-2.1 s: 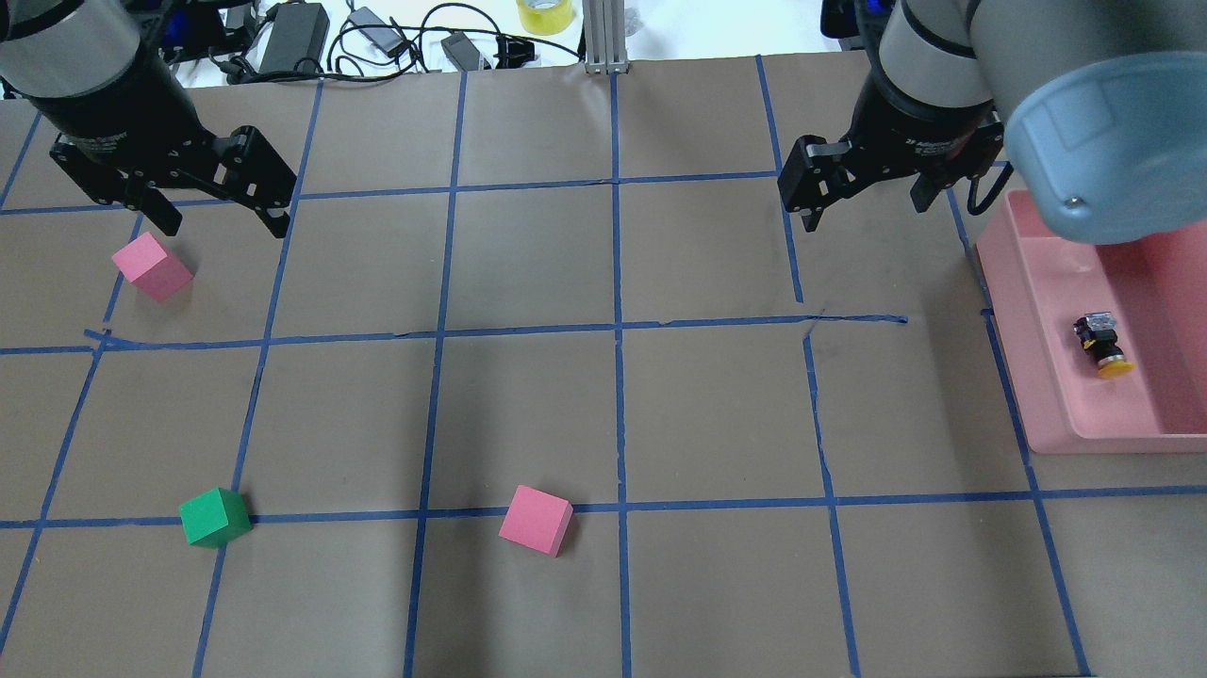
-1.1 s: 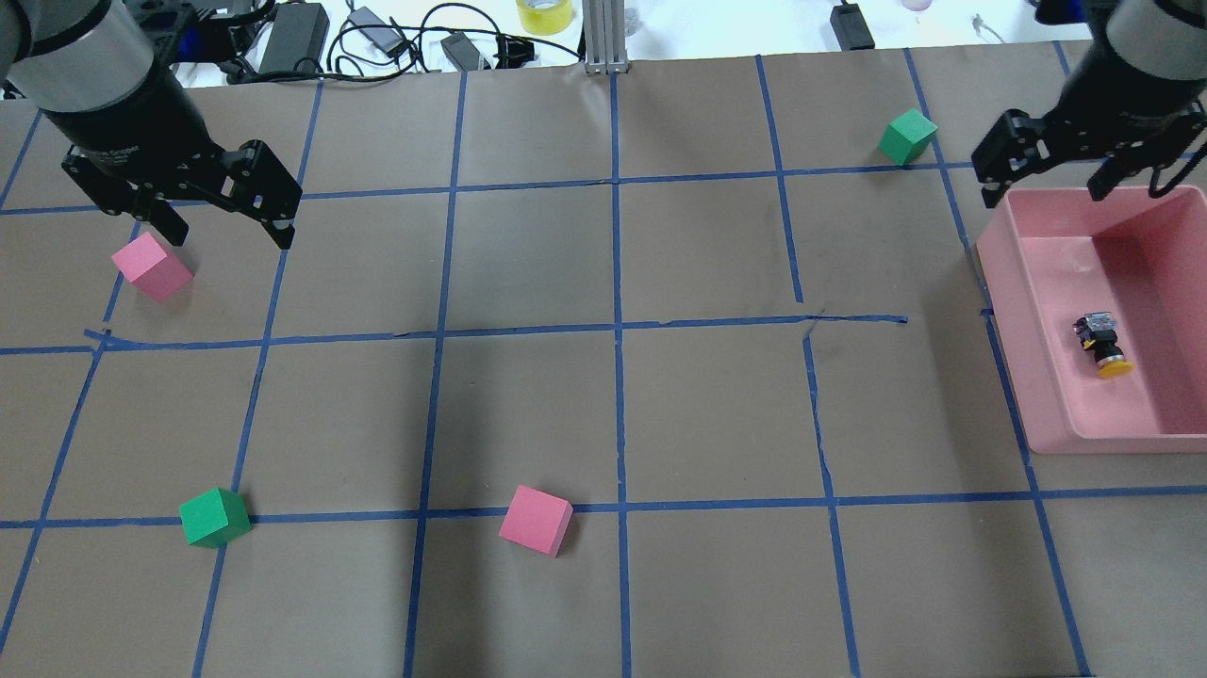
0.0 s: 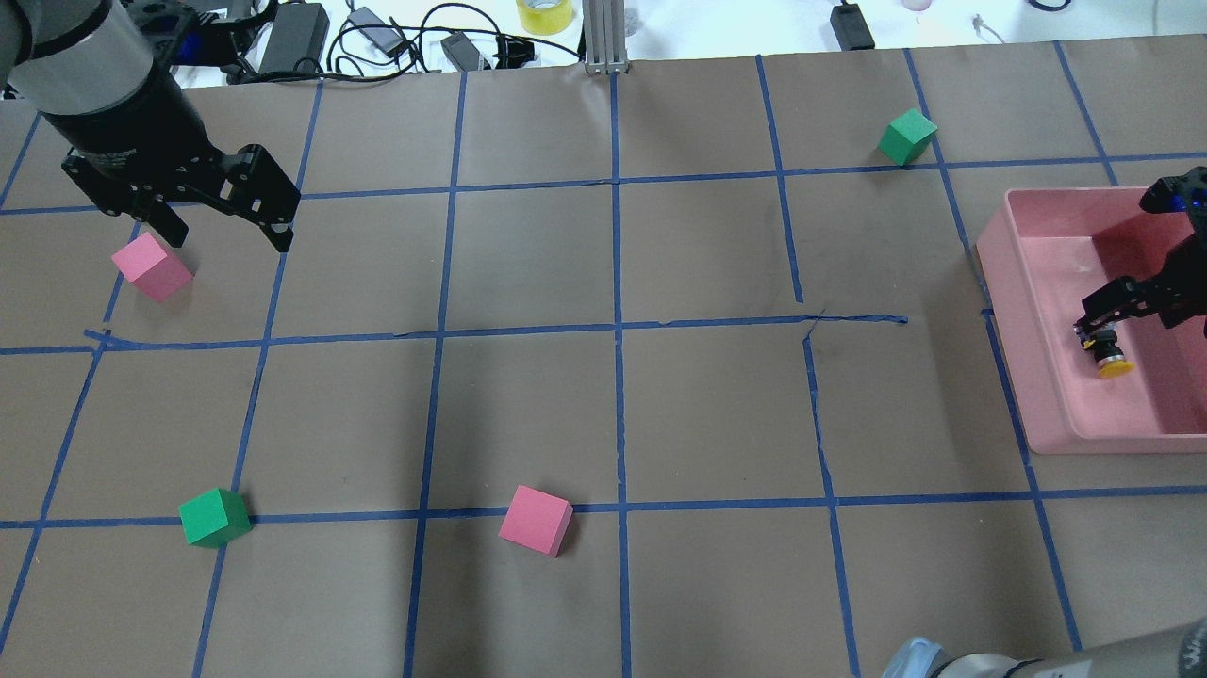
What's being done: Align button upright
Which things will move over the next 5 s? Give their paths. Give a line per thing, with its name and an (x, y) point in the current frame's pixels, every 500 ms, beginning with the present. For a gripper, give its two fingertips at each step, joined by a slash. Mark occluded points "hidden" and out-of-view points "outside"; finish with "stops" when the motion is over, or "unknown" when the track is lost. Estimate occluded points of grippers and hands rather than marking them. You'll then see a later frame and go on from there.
black push button with yellow cap: (1103, 345) (1103, 345) (1103, 345) (1103, 345) (1103, 345) (1103, 345) (1103, 341) (1128, 314) (1115, 257) (925, 228) (715, 278)
robot's left gripper: (186, 240)/(284, 244) (186, 240)/(284, 245) (185, 240)/(283, 245) (185, 241)/(283, 245) (188, 245)/(285, 249) (194, 250)/(286, 258) (183, 253)/(275, 261) (184, 255)/(276, 262) (184, 263)/(276, 270) stops
robot's right gripper: (1088, 327)/(1162, 322) (1078, 337)/(1150, 332) (1078, 335)/(1150, 330) (1072, 332)/(1142, 328) (1064, 336)/(1134, 336) (1068, 339)/(1130, 340) (1082, 336)/(1113, 336) (1103, 309)/(1136, 310) (1085, 247)/(1121, 246) (904, 215)/(938, 213) (680, 263)/(714, 262)

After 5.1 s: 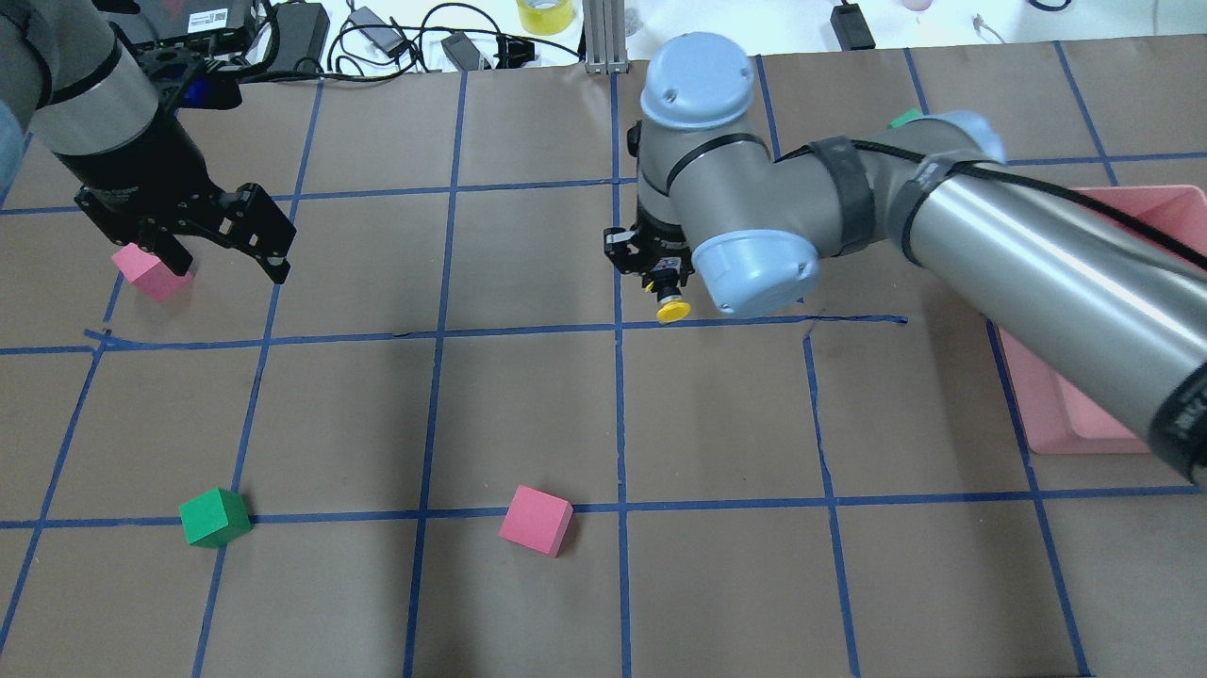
black push button with yellow cap: (668, 292) (606, 322) (604, 334) stops
robot's left gripper: (189, 269)/(280, 276) (190, 272)/(281, 279) (191, 274)/(281, 280) (193, 278)/(284, 285) (193, 280)/(283, 287) (195, 278)/(285, 284) (196, 273)/(286, 279) (195, 264)/(286, 272) (195, 257)/(286, 266) (191, 256)/(281, 265) (239, 253)/(321, 255)
robot's right gripper: (649, 278)/(683, 277) (586, 313)/(616, 314) (585, 326)/(615, 327) (588, 333)/(617, 335) (580, 330)/(625, 333) (579, 298)/(649, 300) (700, 247)/(786, 244) (808, 192)/(912, 185) (817, 187)/(921, 178) stops

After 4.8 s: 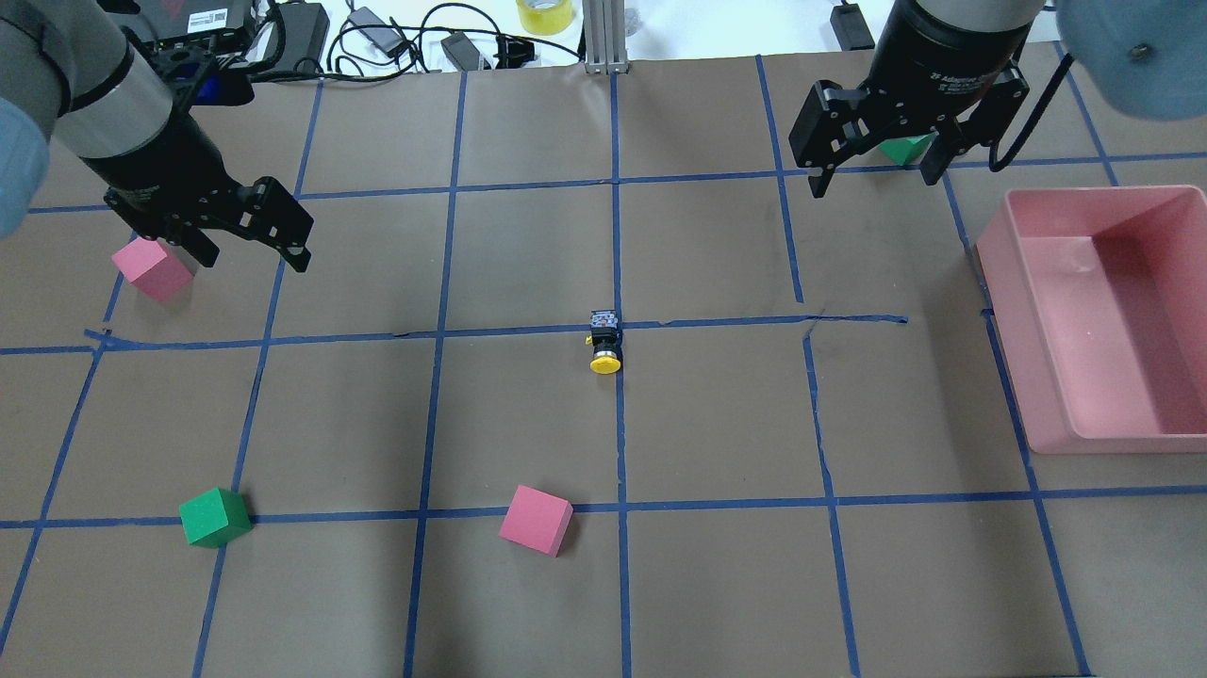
black push button with yellow cap: (605, 343) (605, 343) (605, 343) (605, 343) (605, 343) (605, 343) (605, 343) (604, 332) (602, 321) (609, 317) (622, 322)
robot's left gripper: (217, 260)/(302, 264) (283, 241)/(363, 244) (401, 277)/(477, 278) (494, 339)/(566, 336) (536, 362)/(606, 358) (555, 362)/(620, 359) (569, 361)/(632, 359) (591, 356)/(619, 355) (594, 331)/(621, 325) (607, 336)/(628, 317) (632, 341)/(641, 314)

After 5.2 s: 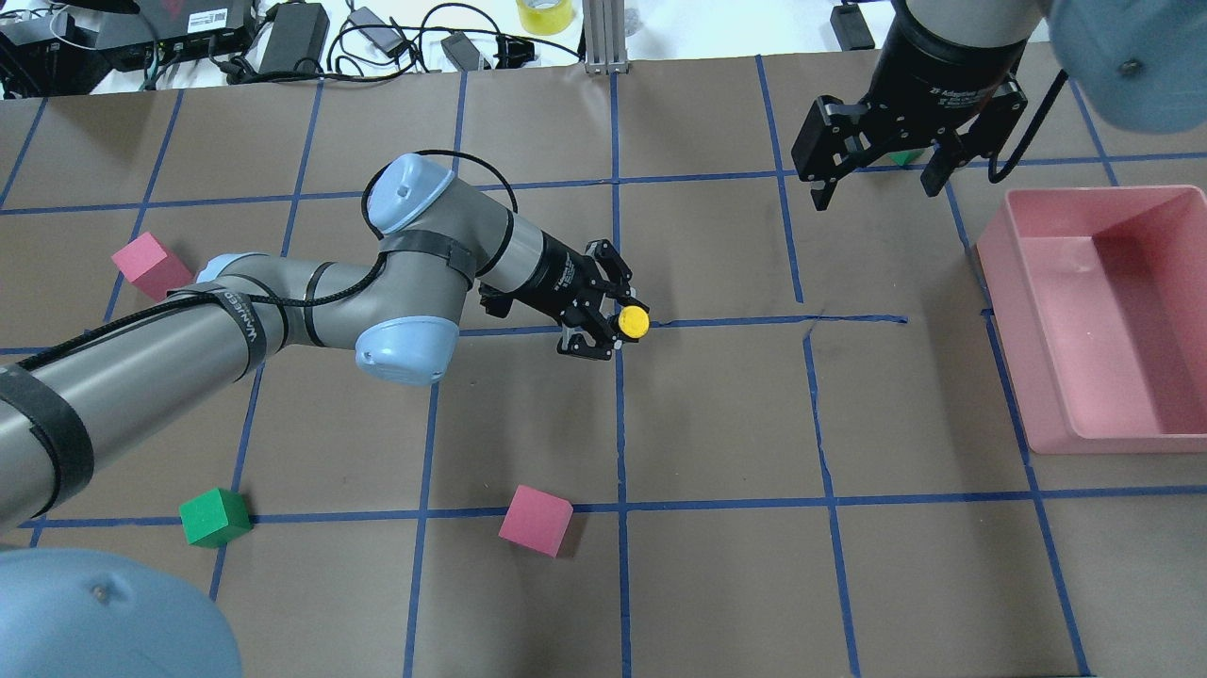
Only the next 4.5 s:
black push button with yellow cap: (628, 324) (622, 336) (619, 348) (612, 352) stops
robot's left gripper: (635, 342)/(643, 314) (625, 356)/(631, 328) (628, 363)/(634, 335) (629, 369)/(635, 342) (616, 374)/(630, 311) (586, 319)/(602, 250) (480, 276)/(527, 221) (357, 241)/(434, 212) (259, 188)/(349, 166) (213, 208)/(309, 189)

